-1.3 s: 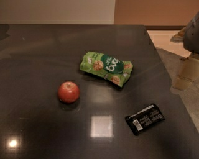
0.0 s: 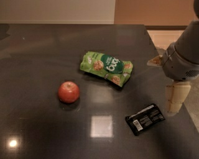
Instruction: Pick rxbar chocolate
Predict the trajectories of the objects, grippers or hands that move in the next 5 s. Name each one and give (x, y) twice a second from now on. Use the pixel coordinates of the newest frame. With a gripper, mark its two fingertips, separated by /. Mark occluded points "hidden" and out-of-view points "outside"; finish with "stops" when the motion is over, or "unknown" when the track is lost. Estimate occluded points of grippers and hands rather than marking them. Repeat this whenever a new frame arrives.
black rxbar chocolate bar: (145, 119) (145, 119) (145, 119) (145, 119) (145, 119) (145, 119) (145, 119) (145, 119) (146, 115) (147, 107) (145, 98)
robot gripper: (147, 64)/(170, 115) (145, 70)/(173, 121) (143, 77)/(176, 128) (141, 83)/(177, 134) (137, 88)/(174, 139) (137, 95)/(168, 138) (140, 107)/(155, 129) (142, 109)/(153, 127) (144, 105)/(154, 122) (146, 97)/(155, 114) (145, 87)/(155, 104)

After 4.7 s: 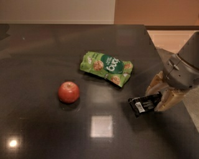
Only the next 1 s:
black rxbar chocolate bar: (147, 104) (145, 95) (143, 89)
robot gripper: (146, 94)/(155, 110) (145, 85)/(154, 102) (142, 79)/(152, 96)

